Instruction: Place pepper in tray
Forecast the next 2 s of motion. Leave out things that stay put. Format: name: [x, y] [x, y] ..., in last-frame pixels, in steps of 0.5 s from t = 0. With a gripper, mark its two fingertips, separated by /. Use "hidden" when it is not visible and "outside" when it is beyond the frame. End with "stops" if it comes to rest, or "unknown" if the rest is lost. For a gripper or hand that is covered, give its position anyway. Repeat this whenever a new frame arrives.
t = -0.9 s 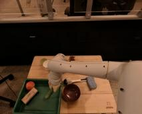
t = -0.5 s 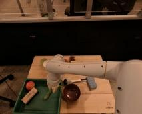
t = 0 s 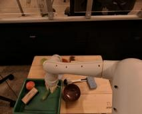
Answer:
green pepper: [47, 94] [45, 95] [44, 96] stops
robot's right gripper: [51, 92]/[48, 89] [48, 92]/[48, 91] [47, 92]/[46, 91] [47, 93]/[43, 91] [51, 95]/[38, 89]

